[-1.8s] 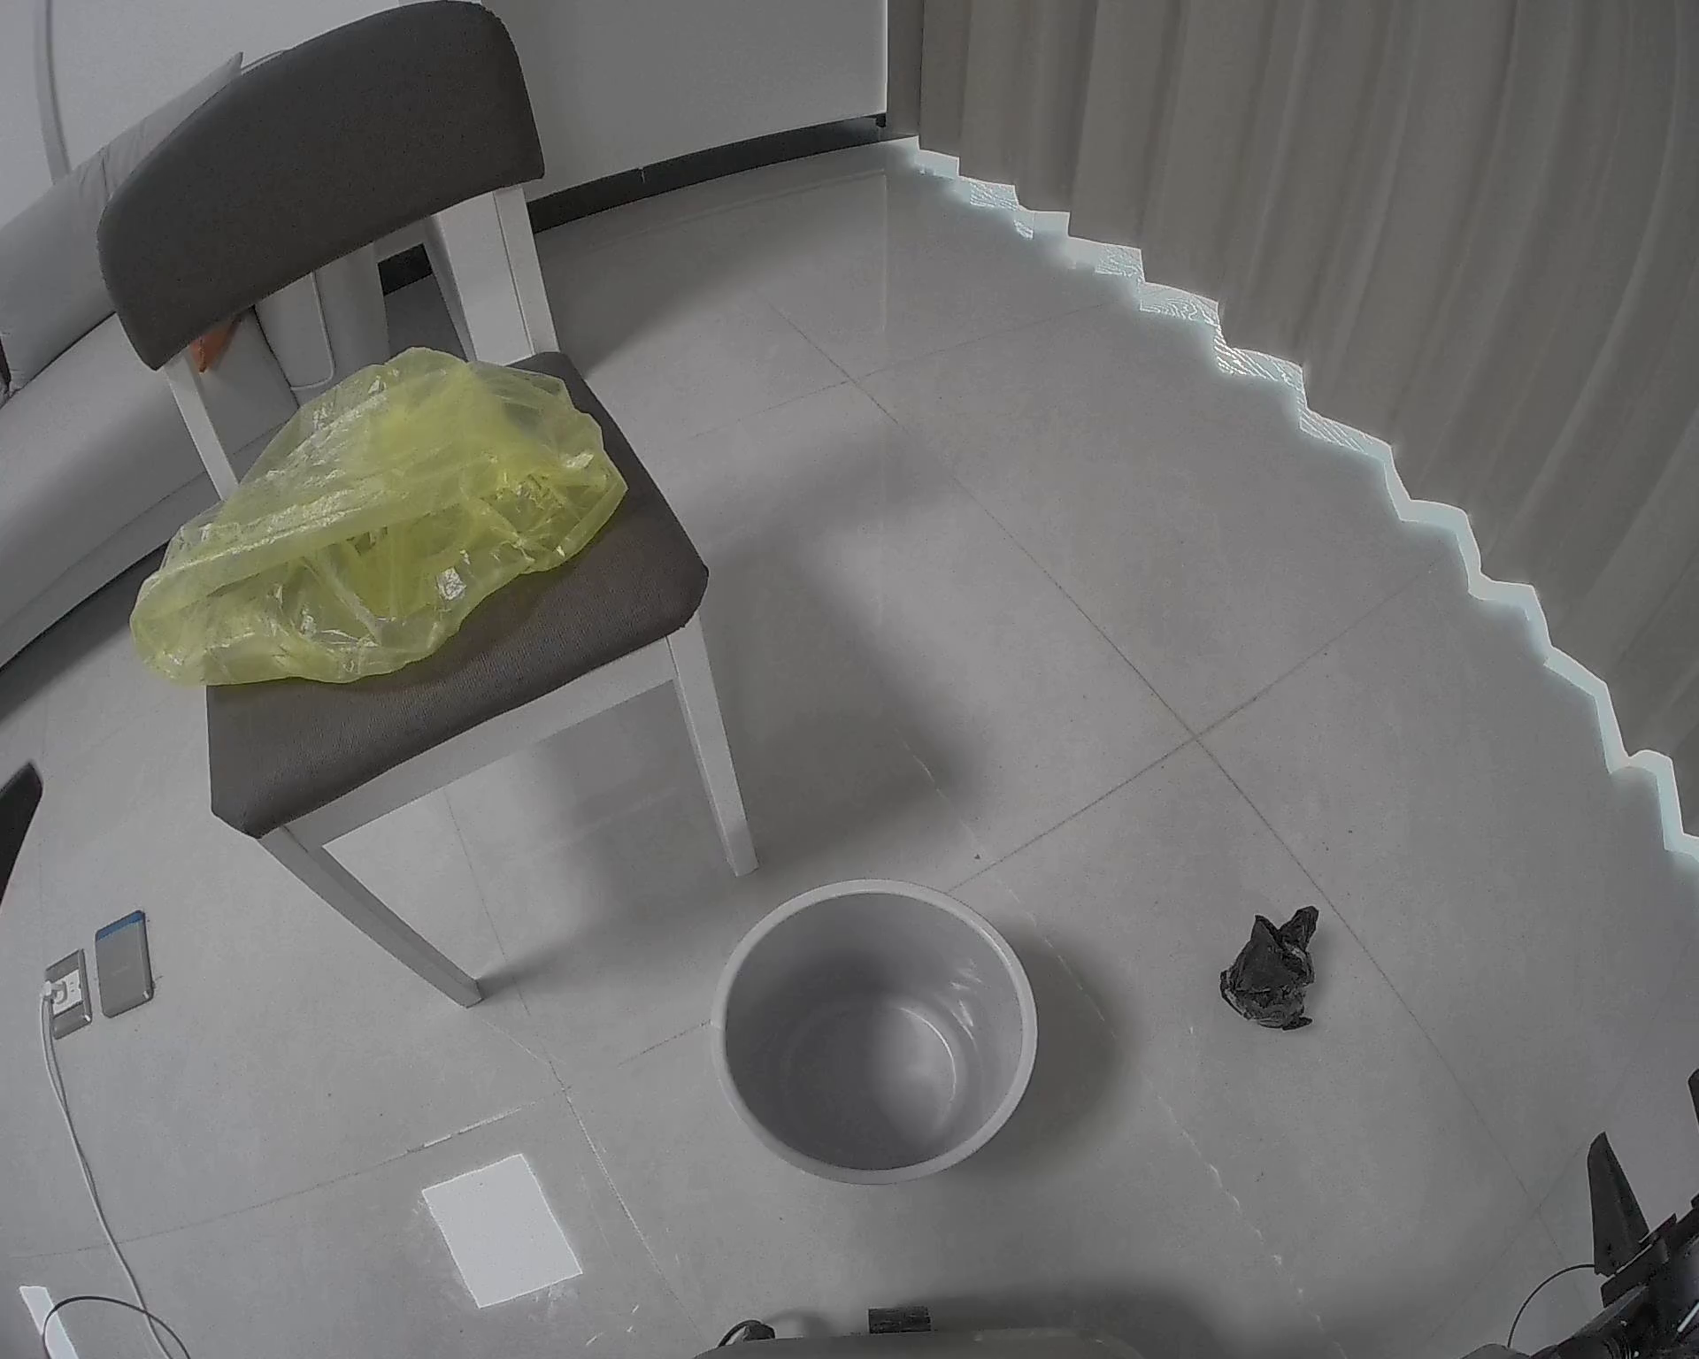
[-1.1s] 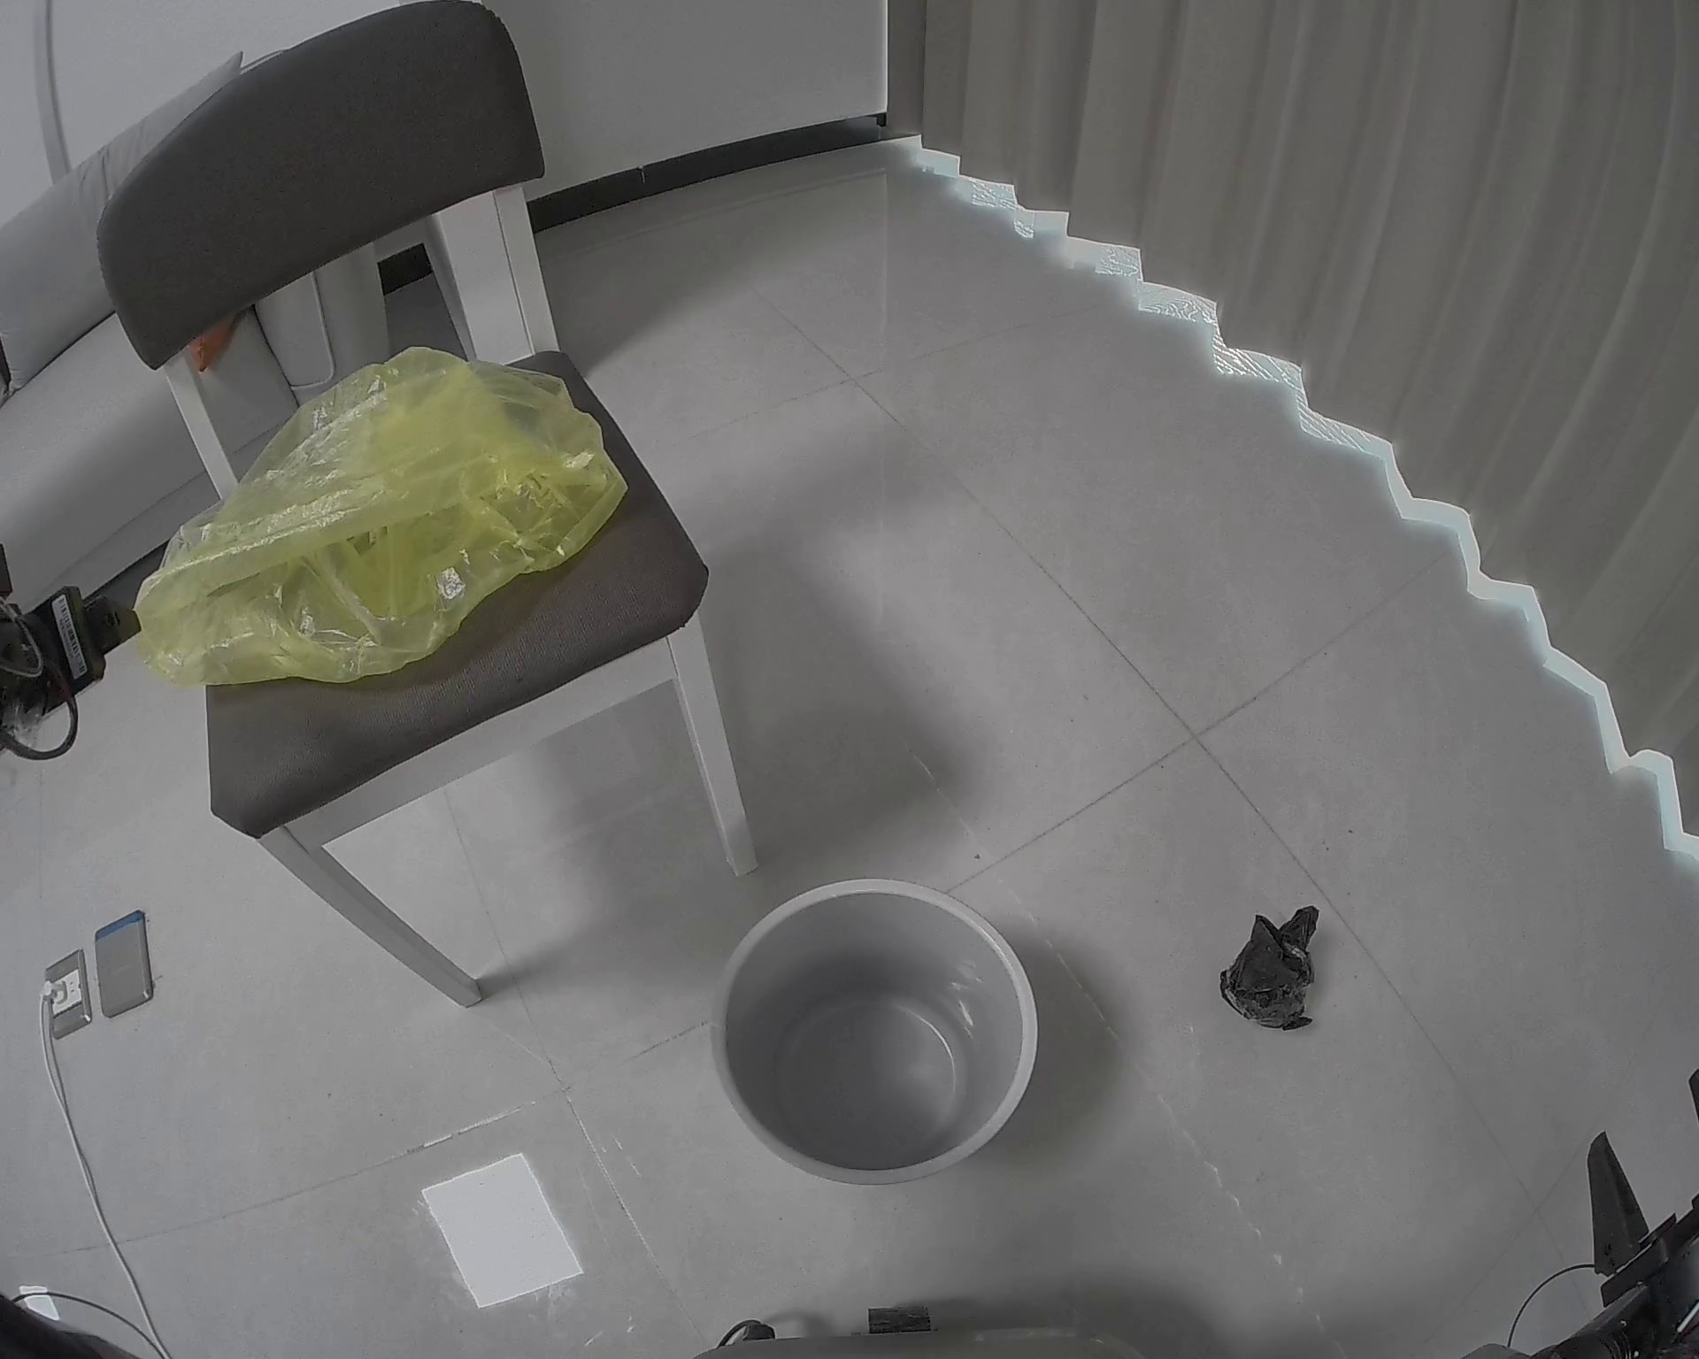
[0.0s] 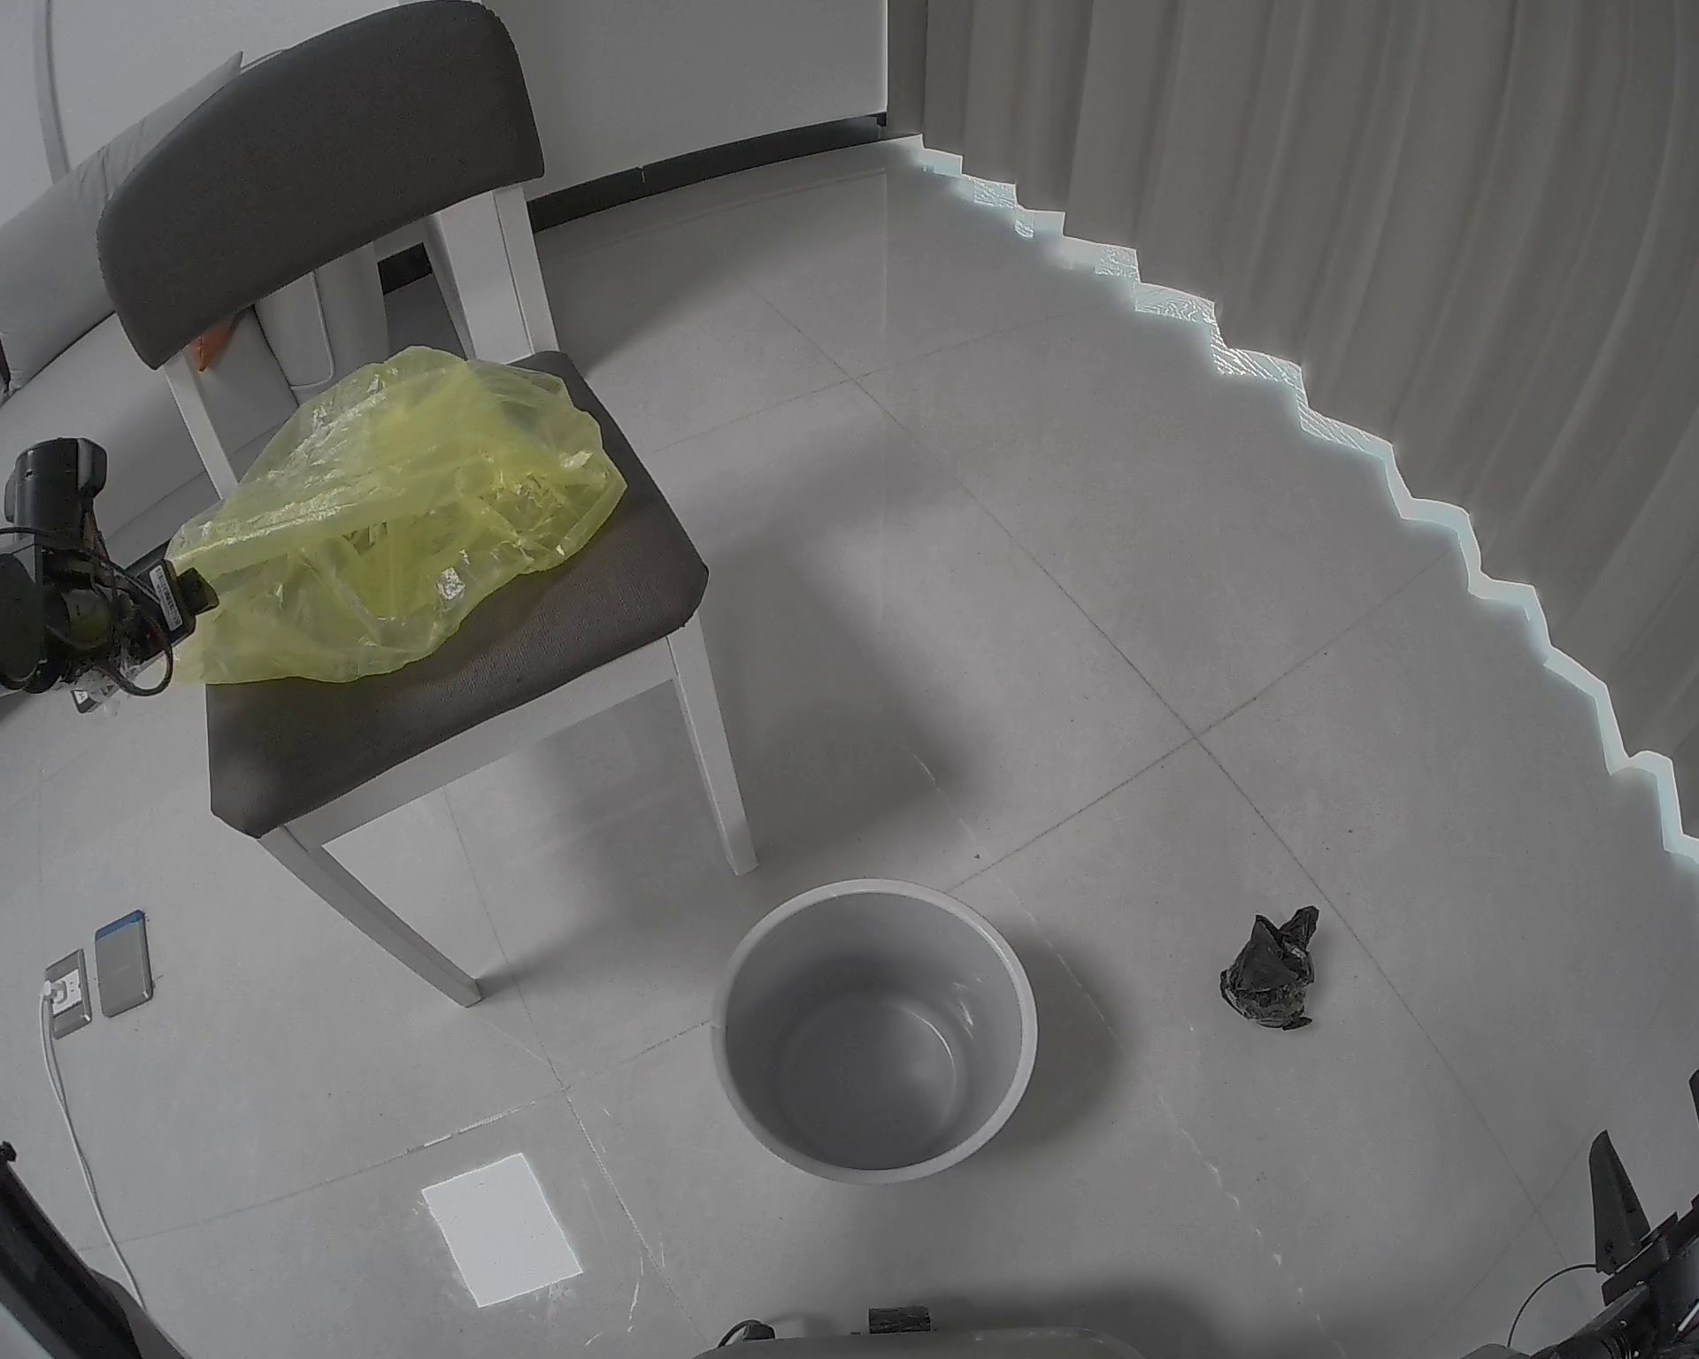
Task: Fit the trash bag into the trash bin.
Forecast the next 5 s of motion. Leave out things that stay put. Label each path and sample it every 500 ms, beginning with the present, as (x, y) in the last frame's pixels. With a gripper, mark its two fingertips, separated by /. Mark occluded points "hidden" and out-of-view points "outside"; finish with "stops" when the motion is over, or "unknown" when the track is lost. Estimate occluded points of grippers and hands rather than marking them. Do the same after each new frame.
yellow plastic trash bag: (382, 526) (388, 526) (411, 483) (510, 459) (630, 446) (801, 469) (854, 481) (906, 492) (940, 501) (959, 510) (965, 517)
robot's left gripper: (127, 677)/(216, 614) (177, 648)/(181, 645) (214, 470)/(219, 467) (292, 314)/(298, 317) (401, 146)/(405, 155) (652, 129)/(658, 140) (822, 338)/(829, 353) outside outside outside outside
robot's right gripper: (1607, 1133)/(1697, 1078) (1610, 1130)/(1696, 1079) (1670, 1083)/outside outside (1641, 652)/outside (1569, 649)/(1641, 610) (1451, 748)/(1535, 690) (1393, 804)/(1486, 742) (1318, 759)/(1419, 708) (1314, 847)/(1416, 770) (1273, 875)/(1380, 784)

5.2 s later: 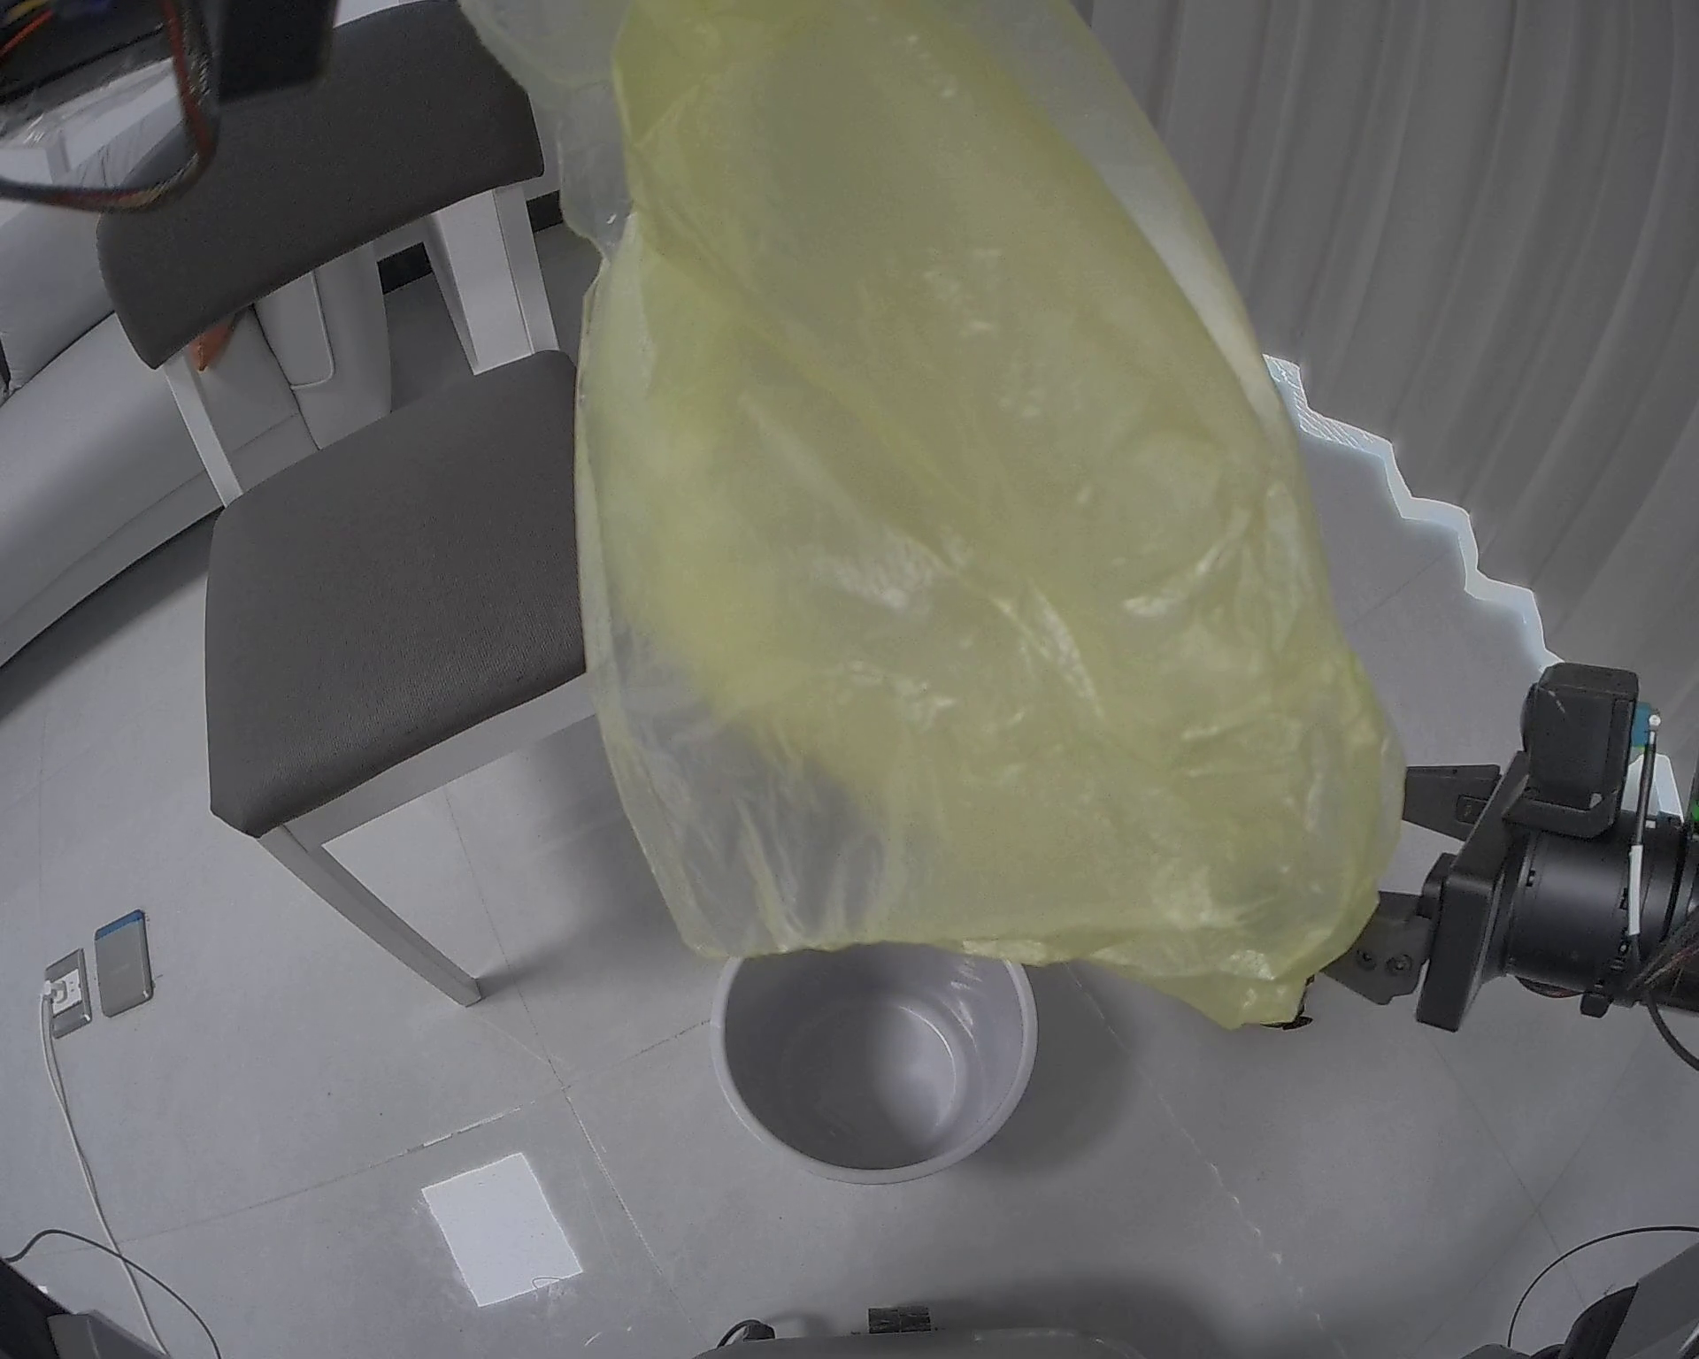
yellow plastic trash bag: (950, 515) (929, 515) (942, 598) (954, 681) (966, 764) (957, 861) (949, 957) (935, 1023) (920, 1043) (890, 1021) (878, 1024)
robot's left gripper: outside outside outside (787, 168)/(800, 169) (728, 567)/(738, 570) (727, 798)/(736, 800) (776, 857)/(784, 858) (756, 931)/(764, 932) (716, 960)/(724, 961) (656, 941)/(663, 941) (649, 1004)/(655, 1004)
robot's right gripper: (1222, 883)/(1337, 789) (1129, 895)/(1259, 800) (1197, 839)/(1204, 835) (1244, 819)/(1250, 816) (1228, 899)/(1235, 895) (1163, 998)/(1168, 994) (1125, 1030)/(1131, 1027) (1126, 1062)/(1131, 1059) (1126, 1079)/(1131, 1075) (1067, 1037)/(1072, 1034) (1063, 1047)/(1068, 1044)

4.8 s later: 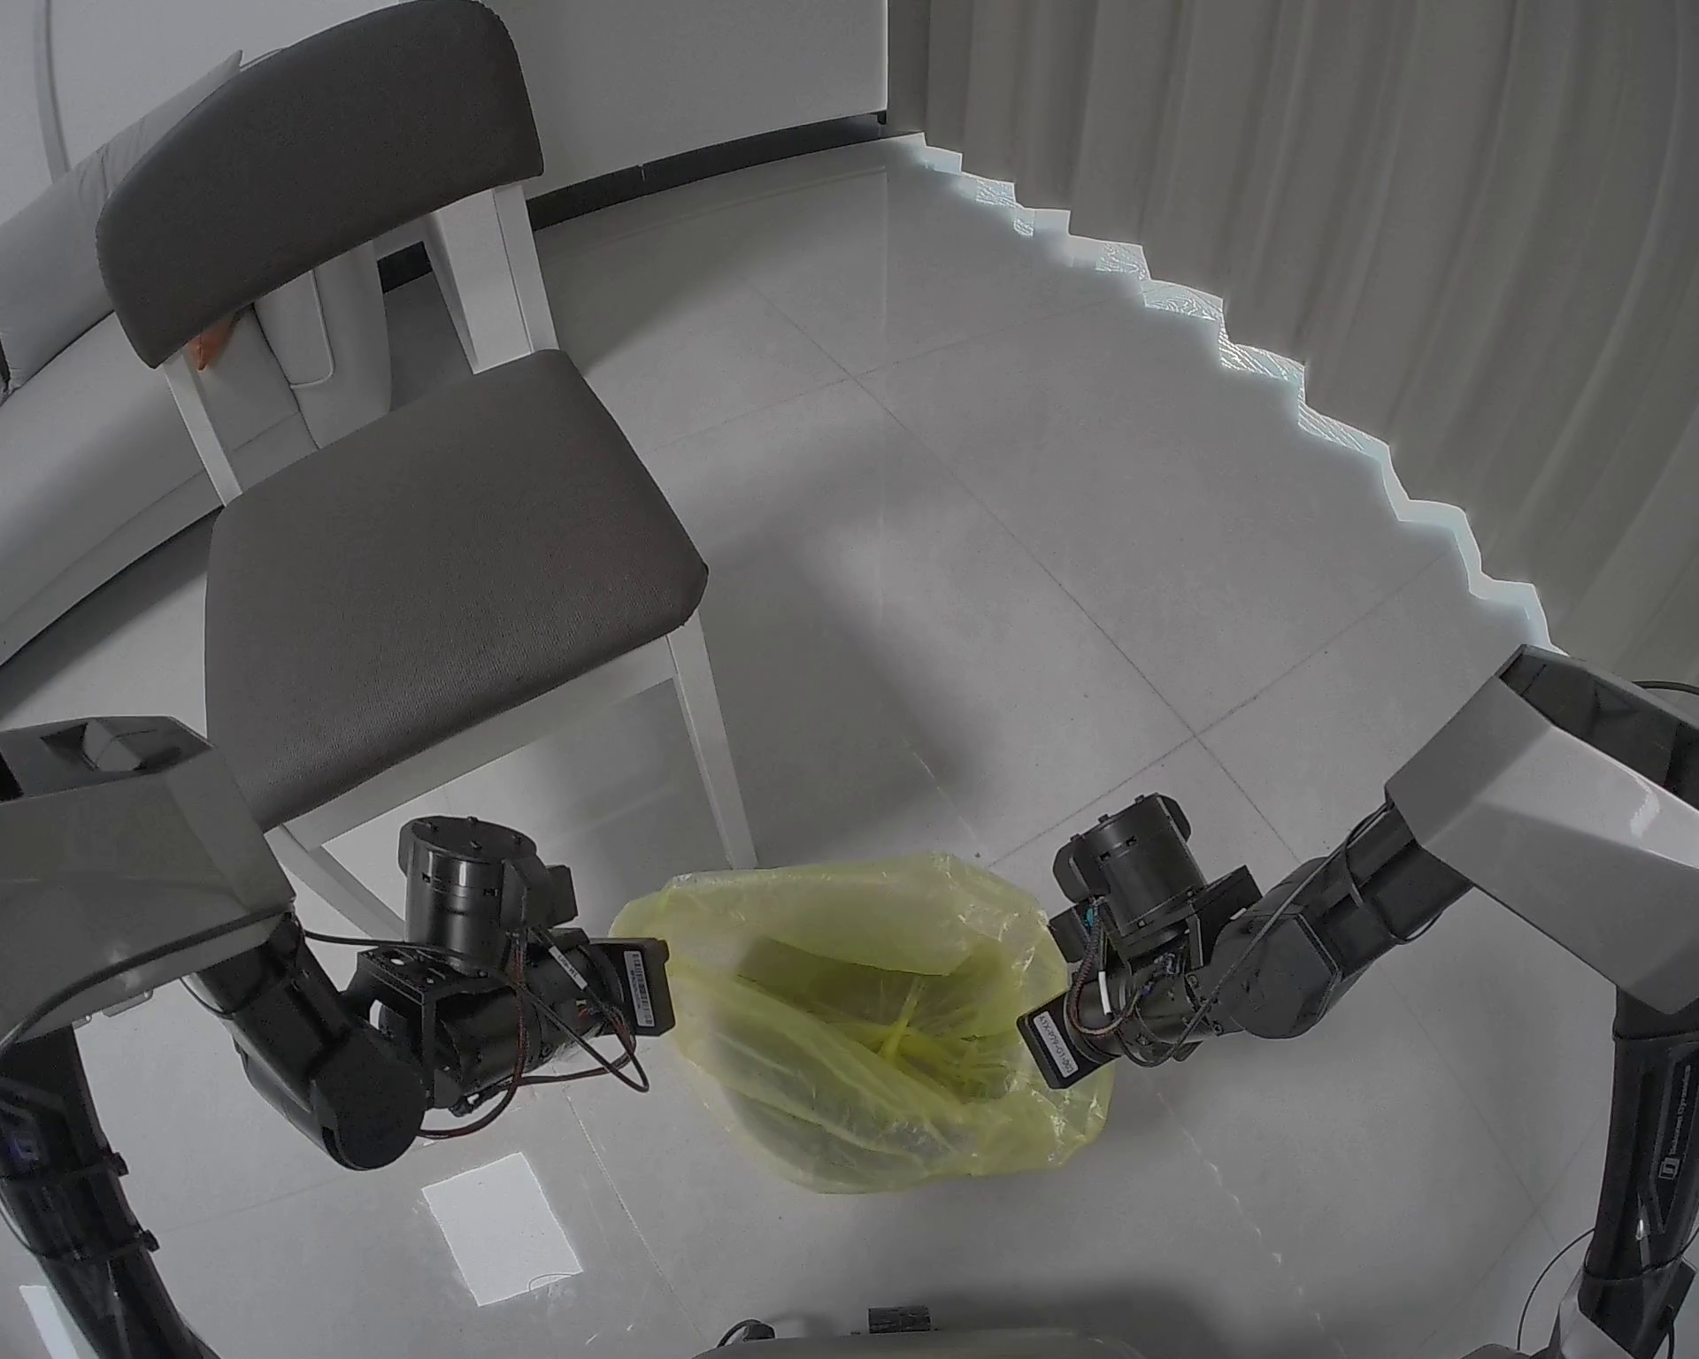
robot's left gripper: (659, 960)/(665, 960) (645, 985)/(651, 985) (664, 940)/(670, 940) (653, 902)/(659, 902) (638, 966)/(644, 966) (654, 961)/(660, 961) (589, 977)/(704, 978) (537, 978)/(650, 976) (527, 987)/(640, 986) (525, 985)/(638, 984) (518, 997)/(631, 998)
robot's right gripper: (1052, 1029)/(1057, 1026) (1070, 1036)/(1075, 1033) (1092, 989)/(1097, 987) (1096, 968)/(1101, 966) (1101, 1020)/(1106, 1017) (1066, 1027)/(1165, 973) (980, 953)/(1096, 886) (917, 986)/(1024, 910) (934, 964)/(1016, 902) (980, 900)/(986, 897) (976, 917)/(998, 900)

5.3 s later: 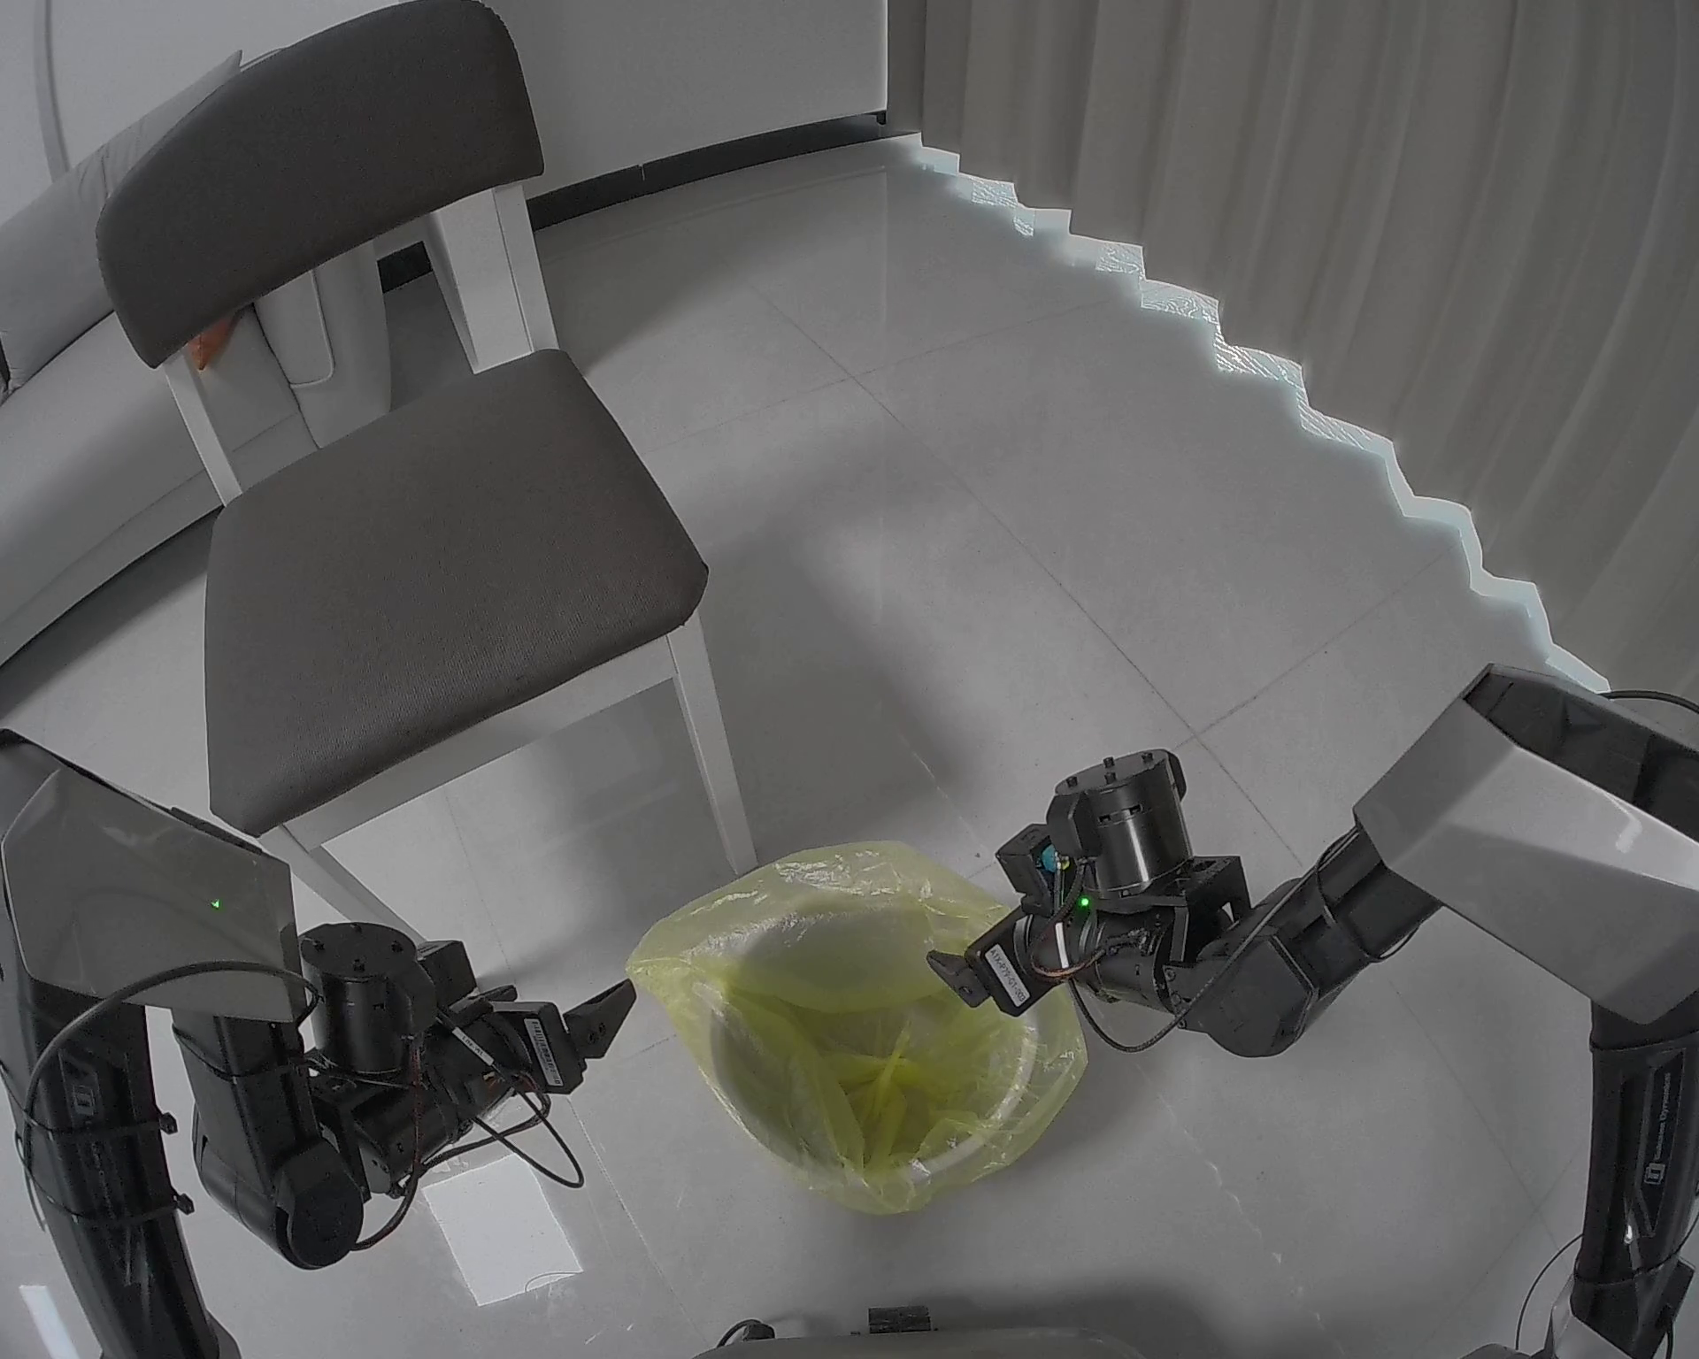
robot's left gripper: (519, 1001)/(632, 1002) (518, 1010)/(631, 1011) (518, 1020)/(632, 1022) (509, 1030)/(623, 1032) (507, 1031)/(621, 1032) (515, 1028)/(627, 1027) (554, 970)/(663, 968) (572, 959)/(670, 952) (607, 971)/(705, 970) (614, 983)/(714, 988) (554, 946)/(653, 947)
robot's right gripper: (938, 956)/(1043, 877) (974, 949)/(1021, 912) (1013, 888)/(1018, 884) (1026, 843)/(1031, 840) (1044, 921)/(1048, 917) (1006, 919)/(1061, 878) (1027, 948)/(1131, 875) (1036, 958)/(1138, 889) (1020, 994)/(1116, 928) (1031, 1014)/(1125, 950) (1099, 953)/(1199, 897)

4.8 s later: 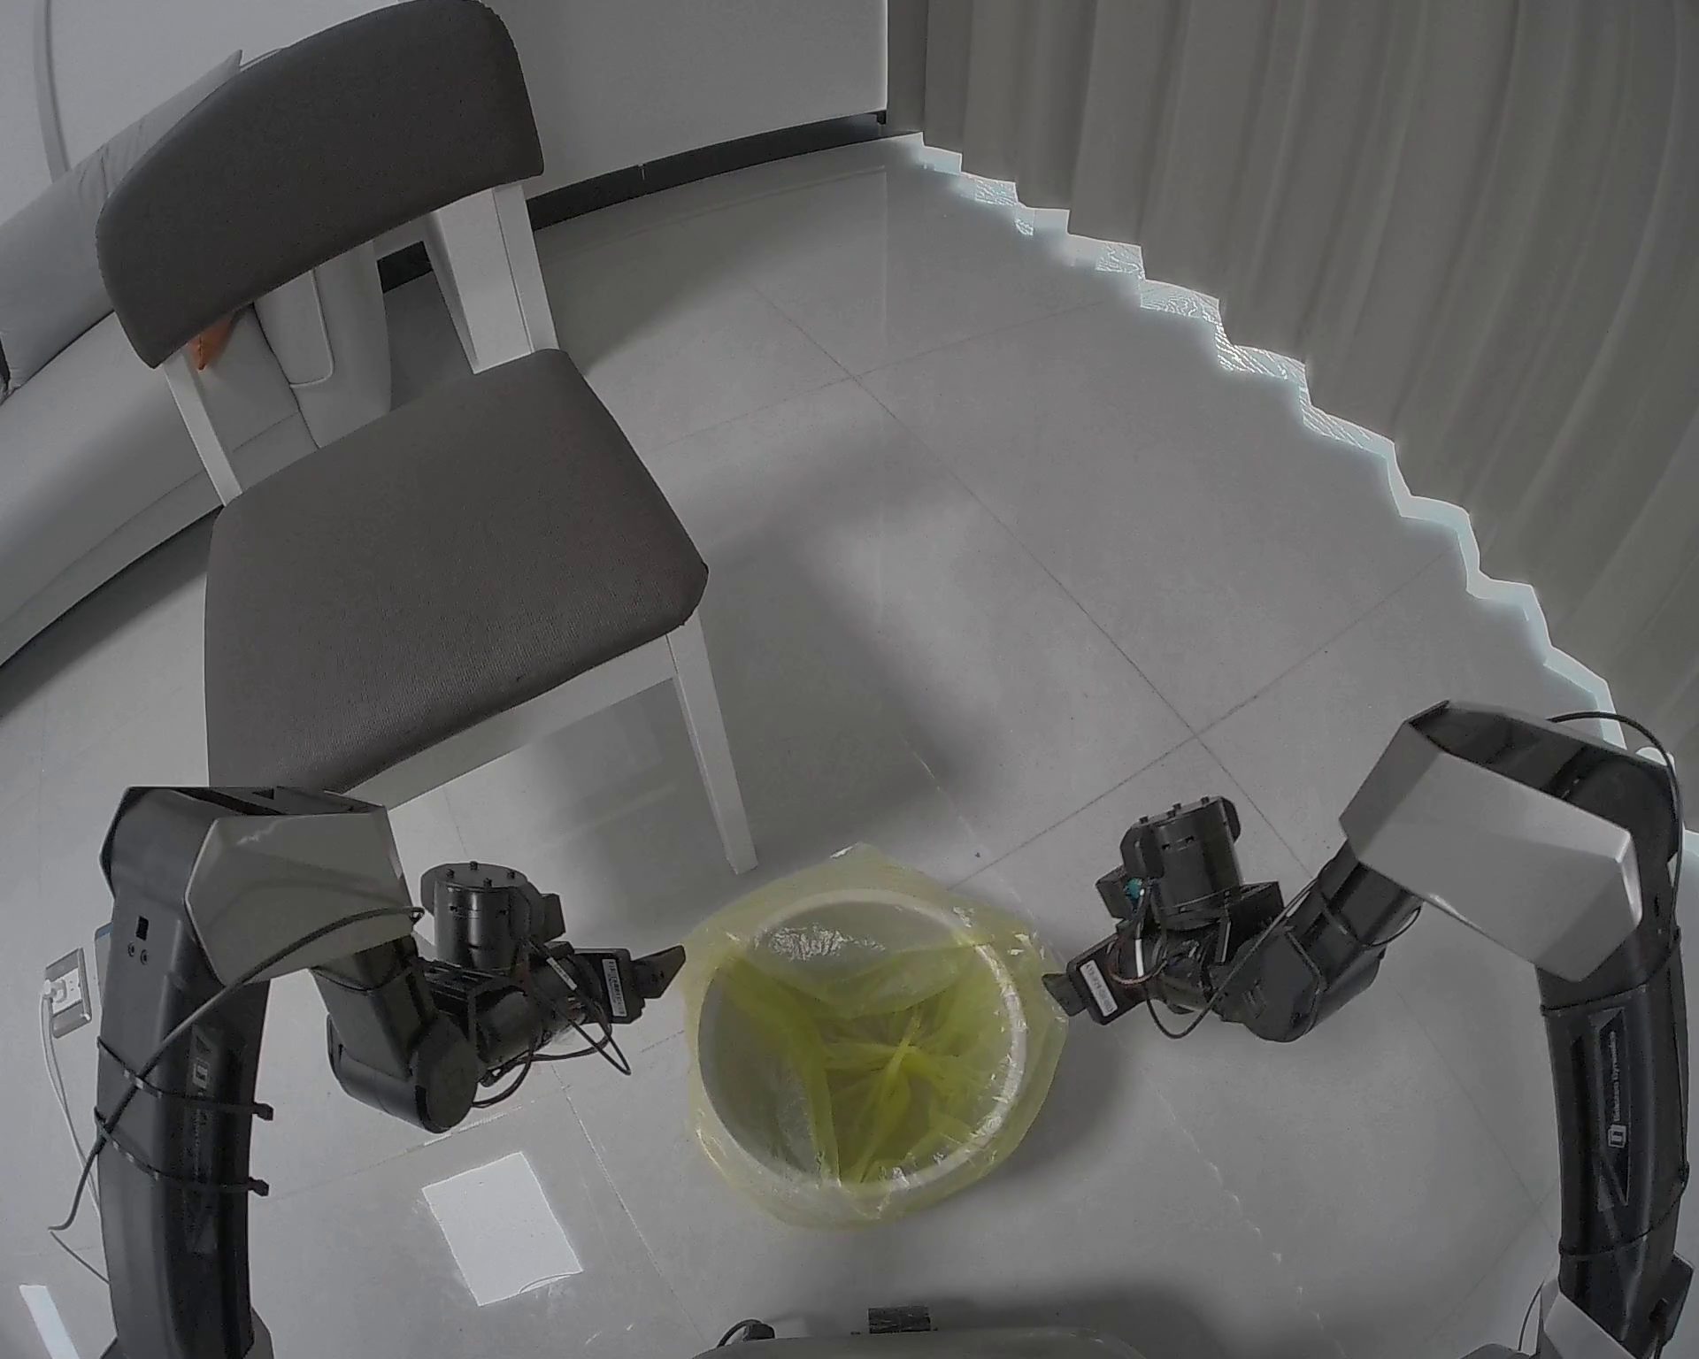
crumpled black plastic wad: hidden (1269, 974) (1269, 974) (1269, 975) (1269, 976) (1282, 926) (1172, 884) (1052, 927) (982, 1008) (916, 1056) (861, 1034)
robot's left gripper: (581, 961)/(681, 963) (537, 952)/(636, 952) (523, 955)/(622, 955) (522, 962)/(621, 963) (525, 966)/(624, 967) (528, 963)/(629, 966) (521, 955)/(623, 956) (504, 942)/(606, 940) (501, 947)/(603, 945) stops
robot's right gripper: (1054, 977)/(1153, 917) (1169, 945)/(1267, 895) (1226, 934)/(1316, 889) (1229, 940)/(1313, 894) (1285, 929)/(1289, 927) (1324, 868)/(1328, 866) (1234, 773)/(1239, 768) (1056, 835)/(1062, 828) (943, 948)/(948, 941) (903, 982)/(907, 975) (875, 891)/(880, 885)

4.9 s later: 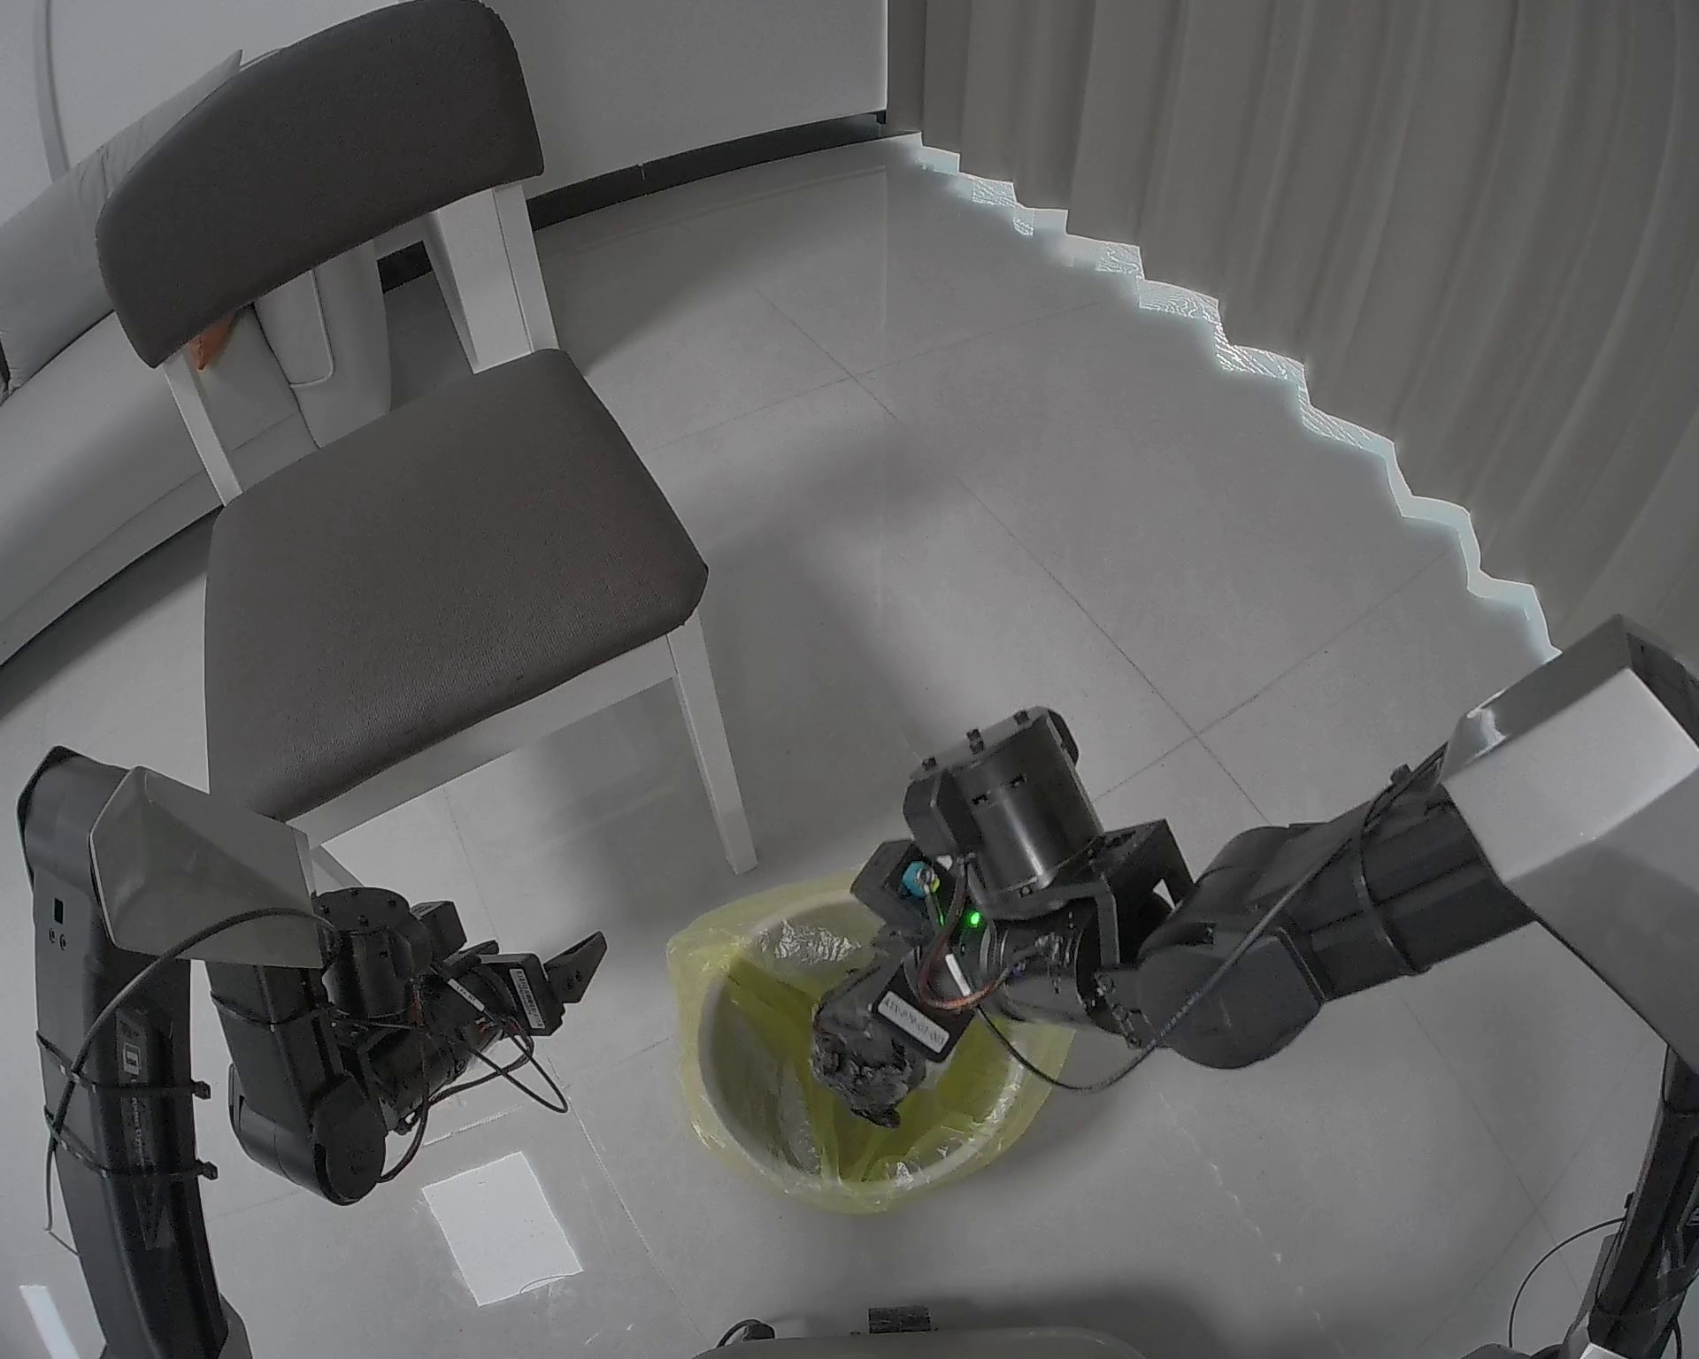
crumpled black plastic wad: (868, 1046) (831, 987) (860, 1054) (866, 1056) (871, 1058) (862, 1075) (848, 1098) (854, 1109) stops
robot's left gripper: (502, 954)/(604, 951) (503, 961)/(606, 958) (502, 969)/(606, 965) (503, 974)/(606, 969) (499, 978)/(602, 973) (502, 979)/(604, 974) (508, 983)/(611, 979) (512, 982)/(616, 979) (550, 955)/(654, 949) (559, 962)/(663, 957) (566, 961)/(669, 956)
robot's right gripper: (882, 940)/(886, 934) (878, 918)/(882, 913) (852, 986)/(856, 980) (750, 1047)/(754, 1040) (849, 1031)/(854, 1025) (841, 1000)/(845, 995) (833, 1045)/(837, 1040) (804, 1083)/(877, 988) (894, 1018)/(987, 919) (1018, 920)/(1115, 842) (1021, 967)/(1113, 892)

